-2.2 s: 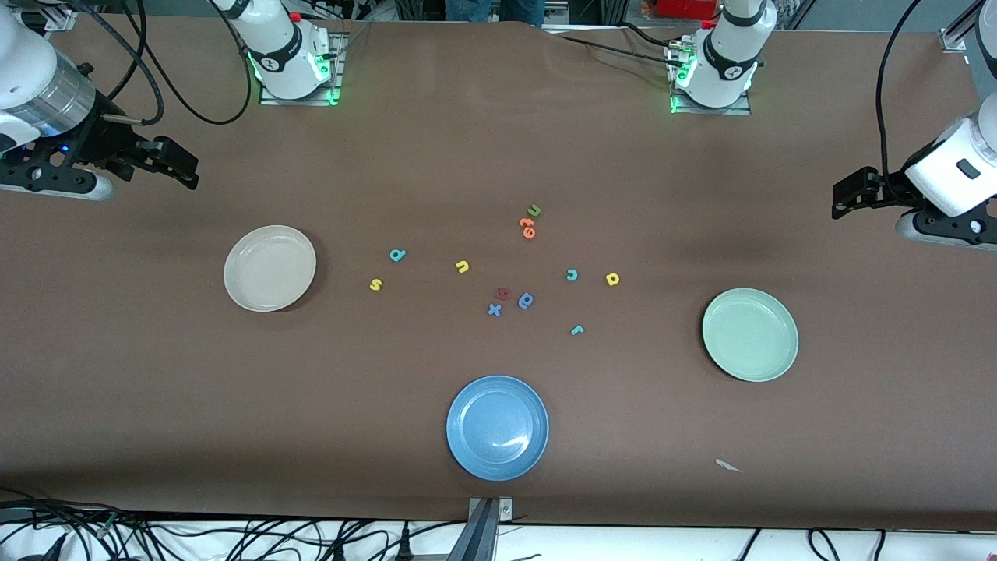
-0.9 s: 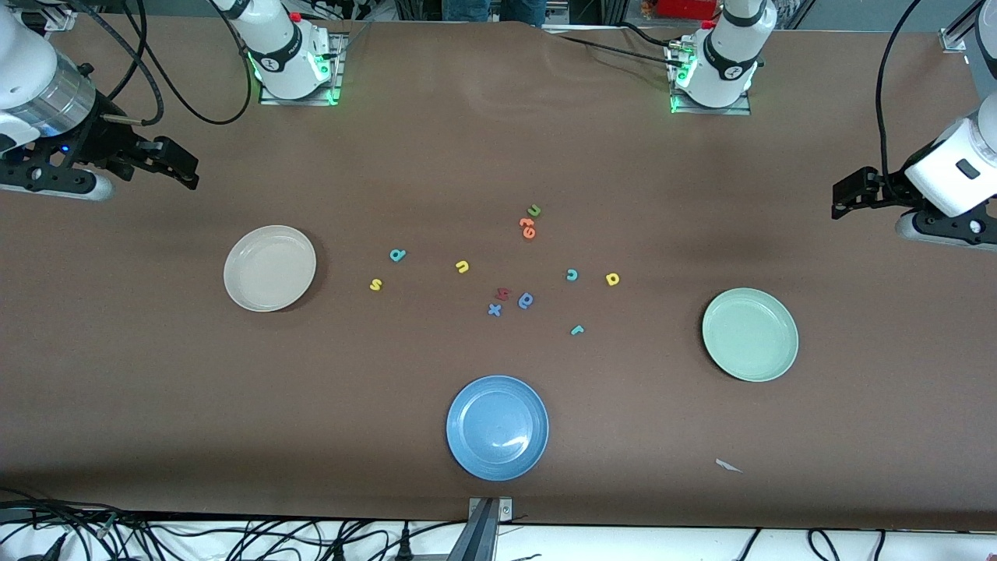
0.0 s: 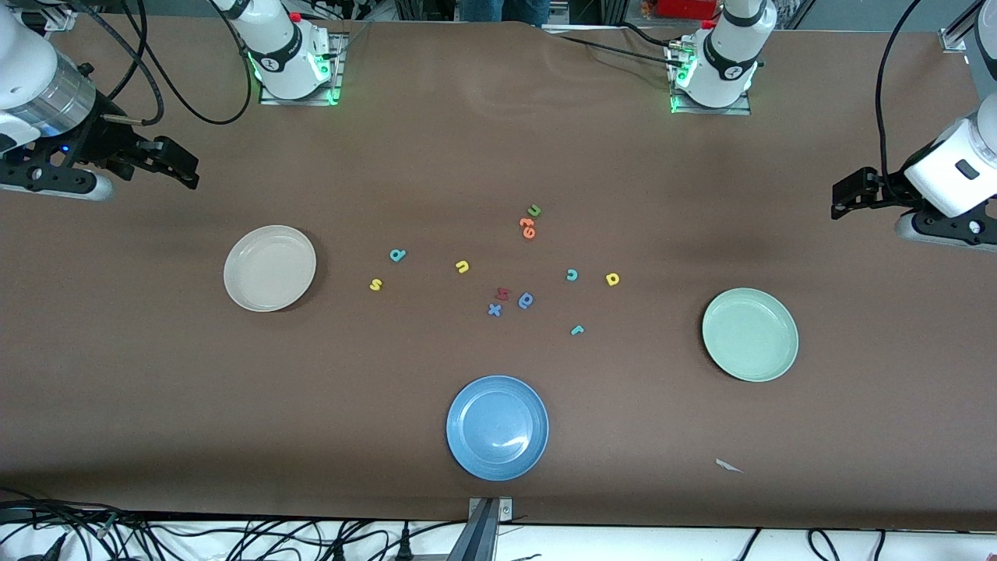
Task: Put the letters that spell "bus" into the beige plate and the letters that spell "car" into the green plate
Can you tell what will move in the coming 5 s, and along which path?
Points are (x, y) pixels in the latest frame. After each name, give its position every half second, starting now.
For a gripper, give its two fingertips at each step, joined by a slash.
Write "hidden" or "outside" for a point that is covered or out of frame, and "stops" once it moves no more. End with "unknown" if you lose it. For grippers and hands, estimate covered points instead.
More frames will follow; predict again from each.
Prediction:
robot's right gripper: (134, 176)/(193, 184) (134, 176)/(193, 183) (134, 175)/(193, 183) (134, 175)/(193, 183) (134, 175)/(193, 183) (134, 175)/(193, 183) (135, 175)/(193, 183) (146, 185)/(203, 193) stops

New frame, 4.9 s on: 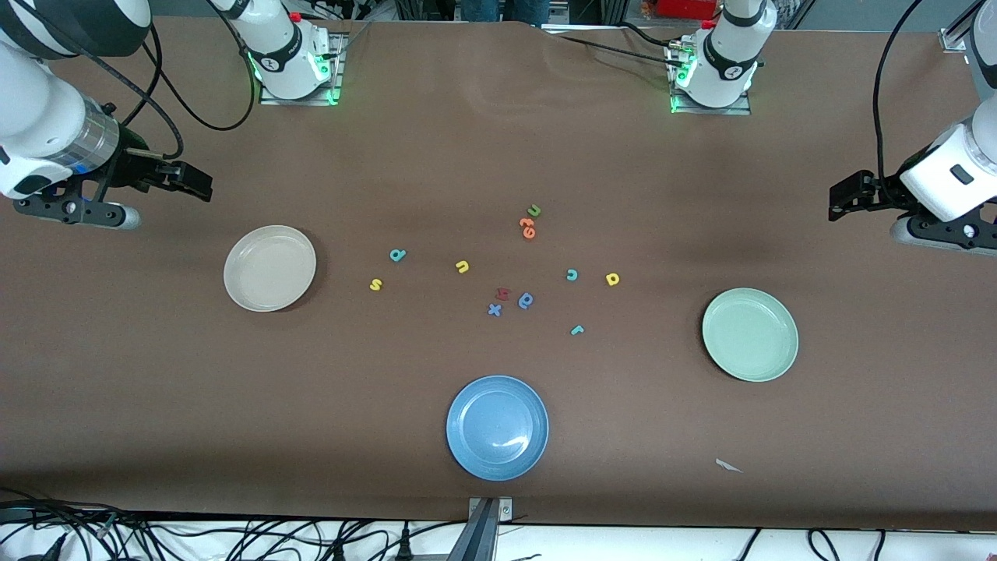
robot's left gripper: (832, 216)/(895, 225) (831, 216)/(895, 225) (831, 216)/(894, 225) (792, 233)/(852, 245) (678, 279)/(728, 287) (612, 287)/(655, 288) (590, 288)/(629, 286) (592, 285)/(629, 283) (591, 279)/(622, 278) (595, 279)/(619, 278) (600, 279)/(616, 278)
robot's right gripper: (151, 188)/(207, 196) (151, 187)/(207, 196) (163, 194)/(219, 201) (242, 240)/(288, 252) (322, 265)/(356, 277) (354, 282)/(379, 292) (364, 280)/(384, 289) (372, 283)/(380, 286) (349, 275)/(357, 279) (277, 255)/(286, 257) (269, 247)/(283, 249)

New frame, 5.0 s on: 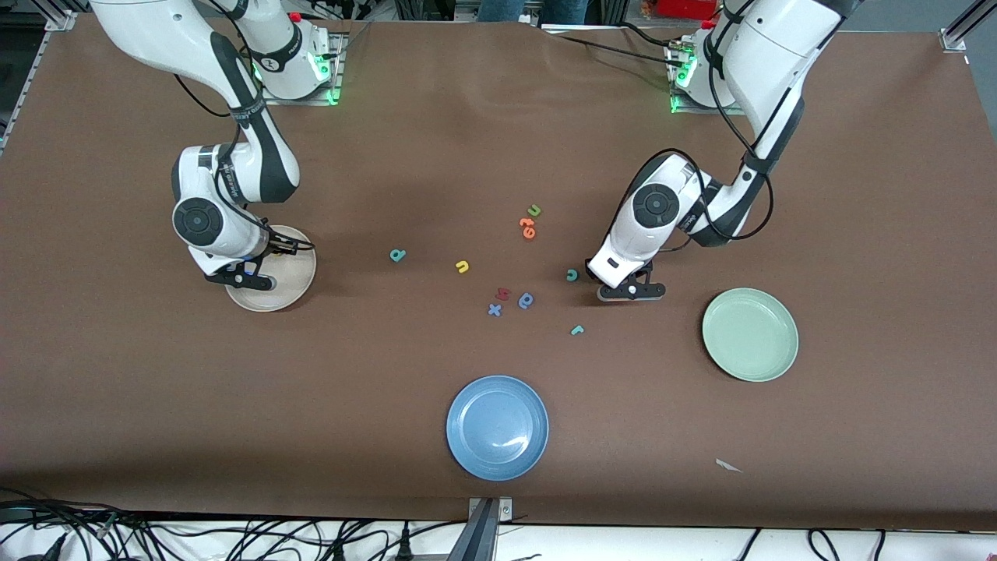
teal letter b: (397, 256) (397, 256) (397, 256) hidden hidden hidden hidden hidden hidden (290, 266) (290, 266)
robot's left gripper: (600, 279)/(616, 278) (602, 279)/(615, 278) (605, 278)/(618, 278) (666, 305)/(680, 307) (737, 323)/(754, 327) (698, 319)/(740, 328) (605, 292)/(646, 297) (559, 267)/(599, 270) (556, 266)/(588, 267) (556, 267)/(580, 268) (560, 272)/(581, 273)
robot's right gripper: (269, 247)/(283, 249) (272, 249)/(311, 259) (345, 243)/(375, 261) (384, 246)/(404, 266) (395, 254)/(402, 262) (359, 256)/(368, 263) (281, 260)/(293, 265) (276, 258)/(298, 266) (328, 249)/(363, 271) (417, 255)/(441, 286) (454, 256)/(474, 285)

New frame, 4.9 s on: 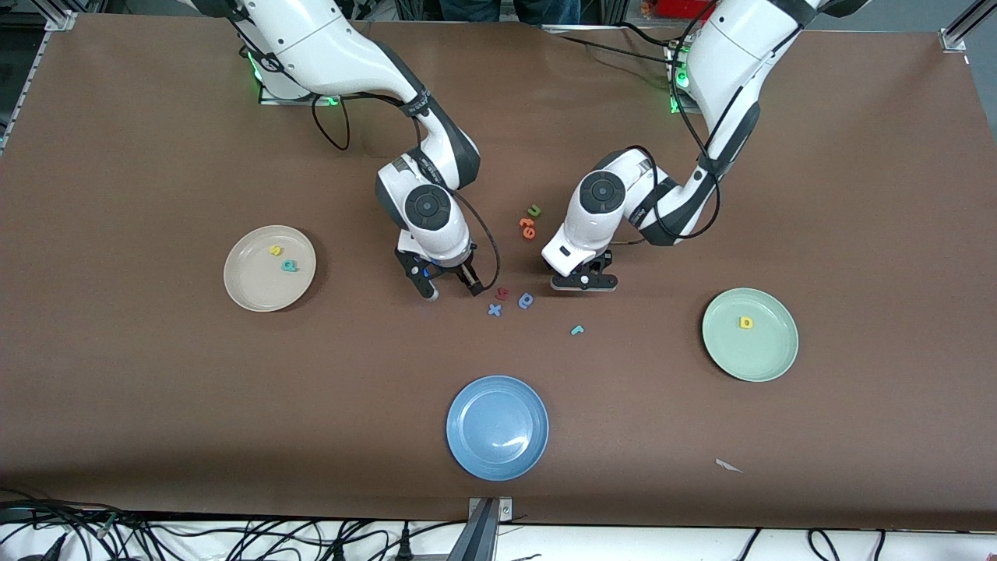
robot's left gripper: (559, 271)/(580, 272) (561, 275)/(578, 276) (565, 276)/(577, 276) (569, 279)/(579, 279) (637, 313)/(648, 313) (716, 335)/(727, 338) (729, 334)/(757, 344) (634, 328)/(676, 330) (576, 317)/(615, 309) (557, 322)/(592, 312) (559, 329)/(589, 321)
robot's right gripper: (453, 257)/(473, 286) (459, 262)/(471, 280) (460, 270)/(466, 278) (413, 278)/(421, 285) (336, 275)/(346, 280) (262, 271)/(273, 273) (257, 273)/(274, 276) (243, 277)/(286, 284) (225, 248)/(276, 250) (113, 204)/(179, 207) (101, 180)/(159, 186)

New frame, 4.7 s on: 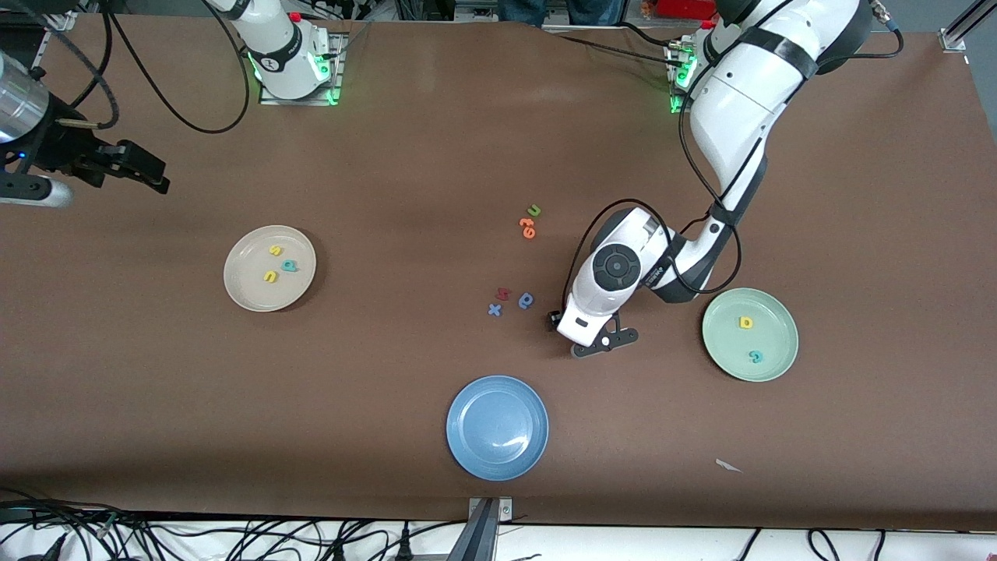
robot's left gripper: (557, 325)/(590, 315) (560, 330)/(587, 322) (563, 330)/(583, 324) (565, 330)/(581, 325) (567, 330)/(579, 326) (585, 340)/(597, 337) (672, 351)/(686, 350) (741, 334)/(755, 336) (738, 327)/(780, 337) (749, 323)/(796, 333) (769, 291)/(823, 300)

